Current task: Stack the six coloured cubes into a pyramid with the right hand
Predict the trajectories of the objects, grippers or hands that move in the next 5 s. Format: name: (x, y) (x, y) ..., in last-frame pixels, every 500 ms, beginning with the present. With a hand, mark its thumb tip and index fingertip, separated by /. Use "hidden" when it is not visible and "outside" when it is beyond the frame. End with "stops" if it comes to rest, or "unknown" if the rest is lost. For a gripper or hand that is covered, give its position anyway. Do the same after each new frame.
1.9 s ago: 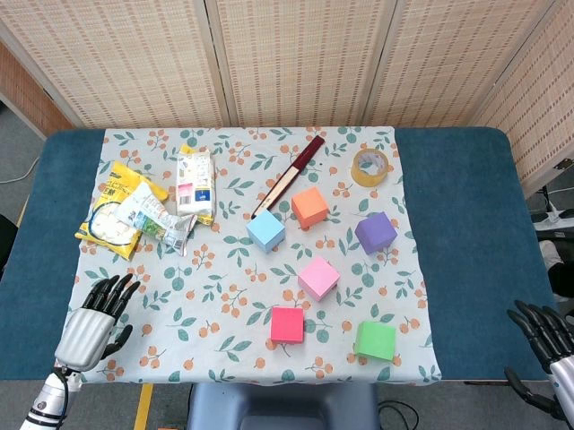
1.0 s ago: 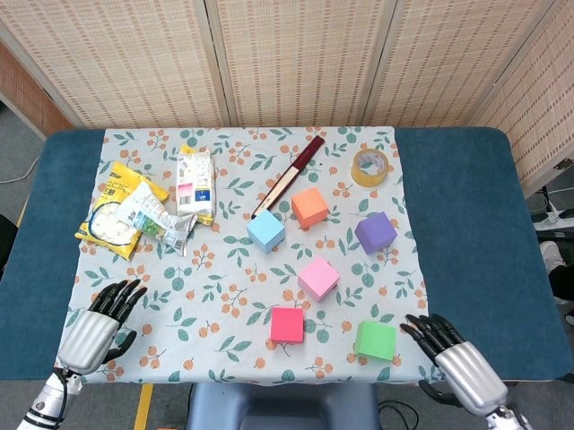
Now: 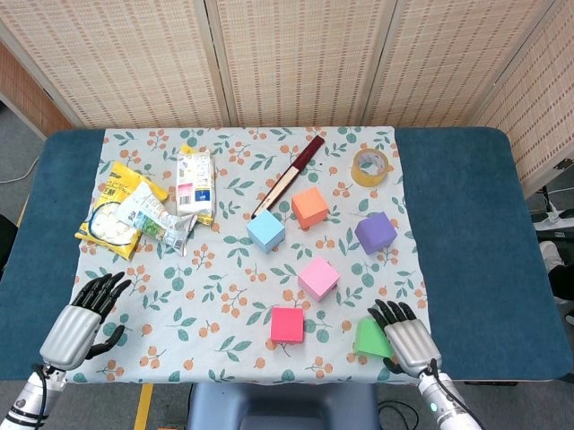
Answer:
green cube: (374, 339) (373, 336) (397, 287) (373, 259) (364, 287) (347, 321) (330, 326) (322, 324) stops
left robot hand: (123, 327)/(131, 281) (121, 326)/(129, 280) (121, 325)/(128, 279) (119, 318)/(126, 273) (116, 313)/(122, 267) (116, 312)/(123, 266) (114, 312)/(119, 265) stops
right robot hand: (385, 359)/(369, 310) (386, 356)/(373, 314) (410, 305)/(396, 265) (385, 273)/(367, 240) (380, 303)/(358, 268) (360, 339)/(341, 300) (342, 344)/(326, 304) (334, 341)/(316, 303) (330, 341)/(312, 304) (332, 341)/(314, 304) (341, 342)/(318, 293)

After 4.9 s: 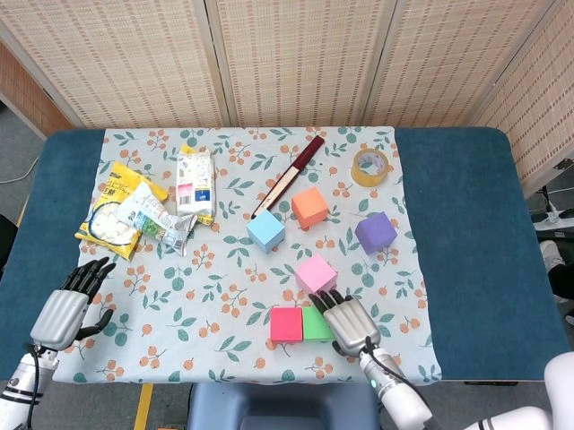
pink cube: (317, 275) (317, 278) (317, 278) (317, 278) (317, 279) (322, 276) (351, 294) (365, 315) (360, 320) (354, 316) (352, 319)
left robot hand: (111, 310)/(116, 263) (126, 309)/(132, 263) (160, 295)/(169, 250) (170, 284)/(180, 240) (151, 281)/(159, 236) (141, 285)/(149, 240) (122, 295)/(128, 250) (107, 303)/(111, 258) (102, 304)/(105, 259) stops
right robot hand: (334, 343)/(309, 296) (371, 337)/(350, 285) (404, 327)/(383, 276) (389, 307)/(367, 264) (328, 288)/(303, 257) (330, 289)/(307, 256) (363, 308)/(343, 271) (377, 330)/(361, 291) (369, 336)/(356, 296) (361, 333)/(348, 293) (359, 336)/(343, 296)

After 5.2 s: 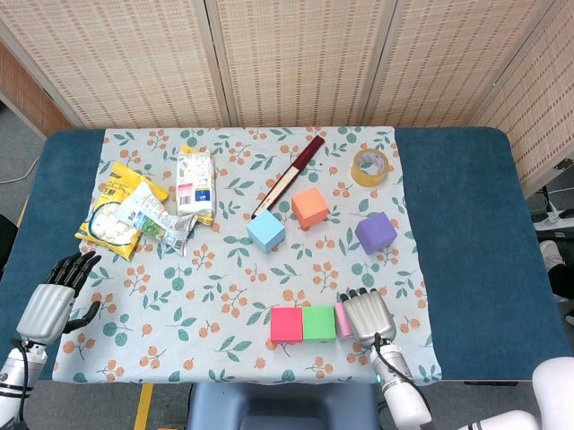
right robot hand: (359, 337)/(342, 297) (357, 338)/(340, 298) (356, 339)/(339, 297) (361, 339)/(341, 289) (375, 339)/(354, 286) (408, 358)/(389, 320) (403, 363)/(383, 322) (396, 370)/(374, 326) (389, 374)/(370, 330) (402, 374)/(379, 329) (400, 330)/(381, 276)

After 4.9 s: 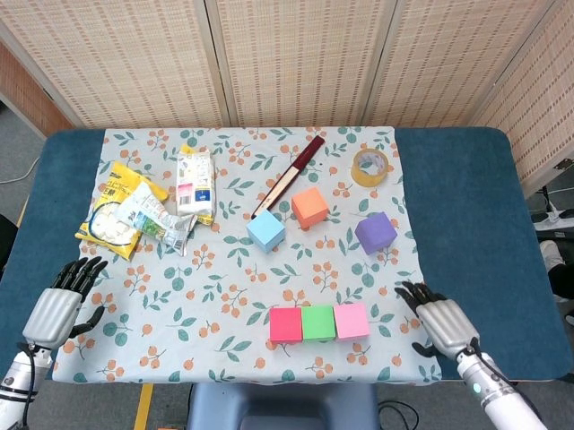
light blue cube: (265, 231) (265, 231) (265, 231) (265, 231) (267, 231) (270, 225) (272, 235) (310, 271) (307, 308) (297, 314) (295, 317)
left robot hand: (102, 307)/(108, 262) (101, 302)/(105, 257) (95, 296)/(98, 251) (90, 294)/(91, 249) (87, 293)/(87, 248) (88, 293)/(87, 248) (90, 296)/(91, 251) (95, 297)/(97, 253) stops
right robot hand: (413, 345)/(396, 289) (345, 270)/(321, 222) (291, 245)/(265, 203) (277, 246)/(253, 211) (273, 248)/(252, 214) (275, 244)/(258, 206) (279, 253)/(263, 213) (320, 287)/(309, 242) (317, 324)/(308, 278) (308, 331)/(296, 284) (306, 333)/(293, 286)

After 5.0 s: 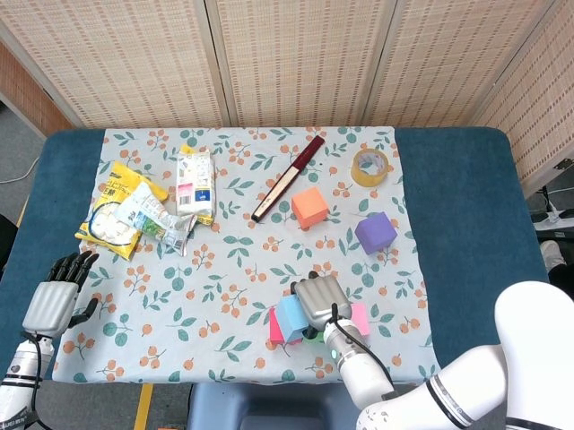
light blue cube: (295, 317) (301, 317) (304, 320) (305, 321) (304, 320) (304, 318) stops
right robot hand: (306, 333)/(293, 286) (311, 333)/(298, 286) (314, 336)/(301, 290) (316, 338)/(301, 291) (314, 337)/(299, 288) (313, 336)/(294, 280) (315, 335)/(293, 280) (337, 328)/(310, 278) (372, 339)/(342, 296) (376, 353)/(348, 309) (364, 358)/(336, 309)

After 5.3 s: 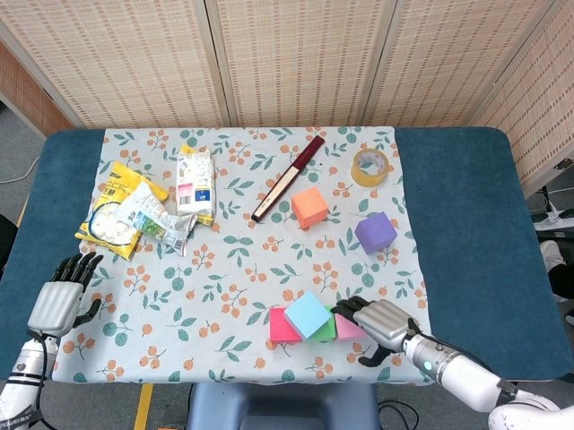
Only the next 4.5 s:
right robot hand: (360, 360)/(332, 310) (358, 370)/(331, 318) (356, 376)/(330, 324) (354, 380)/(327, 328) (353, 380)/(327, 328) (372, 369)/(345, 315) (401, 297)/(376, 247) (397, 262)/(378, 214) (387, 252)/(374, 211) (383, 249)/(372, 211)

